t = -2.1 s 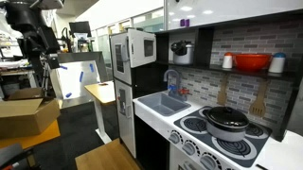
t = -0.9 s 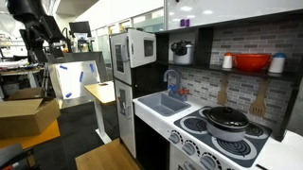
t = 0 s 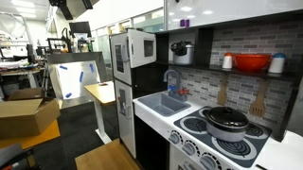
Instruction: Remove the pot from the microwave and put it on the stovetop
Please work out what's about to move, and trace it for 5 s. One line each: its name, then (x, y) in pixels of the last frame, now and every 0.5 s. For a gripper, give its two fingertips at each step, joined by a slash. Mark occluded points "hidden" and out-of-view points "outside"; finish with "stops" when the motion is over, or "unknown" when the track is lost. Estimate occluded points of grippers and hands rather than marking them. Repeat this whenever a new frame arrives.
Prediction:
gripper: (90, 8)/(71, 19) outside/(82, 3) outside/(107, 9) (151, 10)/(131, 18) (166, 11)/(145, 19) (173, 36)/(153, 40) (175, 40)/(155, 43) (174, 44)/(154, 48) stops

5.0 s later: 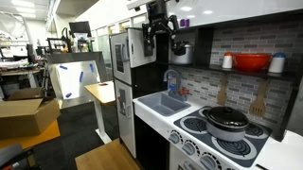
gray pot with long black handle: (182, 53) (182, 53) (182, 53) (182, 53) (182, 53) (182, 53) (182, 53) (182, 52) (179, 52) (175, 53) (167, 61)
gripper: (173, 46)/(154, 49) (177, 44)/(158, 48) (184, 40)/(164, 45) (187, 45)/(167, 50) (187, 47)/(168, 51) (183, 50)/(172, 52) (181, 51)/(174, 52) (182, 49)/(175, 50) (177, 47)/(170, 49) (170, 49)/(162, 50) (160, 51)/(153, 52)

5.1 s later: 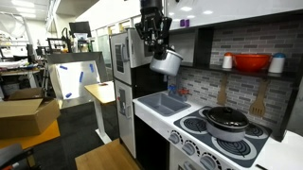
gray pot with long black handle: (166, 62) (167, 66) (175, 74) (181, 82) (176, 88) (172, 94) (173, 98) (178, 101) (180, 105) (182, 109) (183, 110)
gripper: (159, 51)/(152, 52) (158, 56)/(151, 56) (167, 65)/(160, 65) (172, 75)/(165, 75) (164, 83)/(157, 82) (157, 93)/(151, 92) (158, 98)/(152, 96) (163, 102)/(157, 101) (167, 105)/(161, 103) (170, 113)/(163, 110) (173, 116)/(162, 112)

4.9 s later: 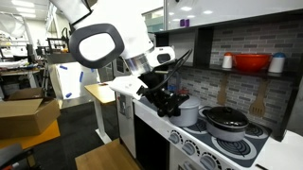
gripper: (171, 116)/(163, 113) (177, 113)/(159, 108) (178, 119)/(157, 112) (158, 96)/(140, 91) (143, 81)/(126, 77) (124, 65)/(108, 62) (104, 53)/(85, 54) (93, 46)/(71, 47) (91, 43)/(67, 44) (97, 41)/(73, 43) (111, 40)/(89, 43)

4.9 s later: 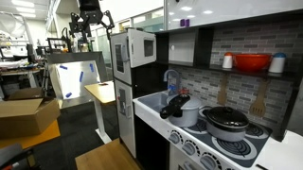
toy microwave door: (142, 48) (142, 48) (142, 48) (145, 48) (150, 48) (155, 48) (160, 48) (164, 48) (164, 48) (166, 48) (167, 47)
gripper: (109, 40)/(88, 43) (120, 43)/(101, 46) (128, 46)/(109, 50) (137, 45)/(119, 51) (146, 45)/(128, 53) (152, 43)/(135, 53) (161, 43)/(143, 54) (166, 43)/(149, 55) (166, 44)/(151, 57) (167, 50)/(151, 62) (166, 50)/(152, 62)

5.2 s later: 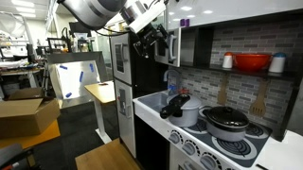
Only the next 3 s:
toy microwave door: (168, 47) (173, 47) stops
gripper: (166, 48)/(152, 61) (170, 48)/(158, 60) (173, 48)/(160, 60) (173, 48)/(160, 60) (175, 42)/(161, 55) (162, 40)/(145, 54) (152, 44)/(130, 55)

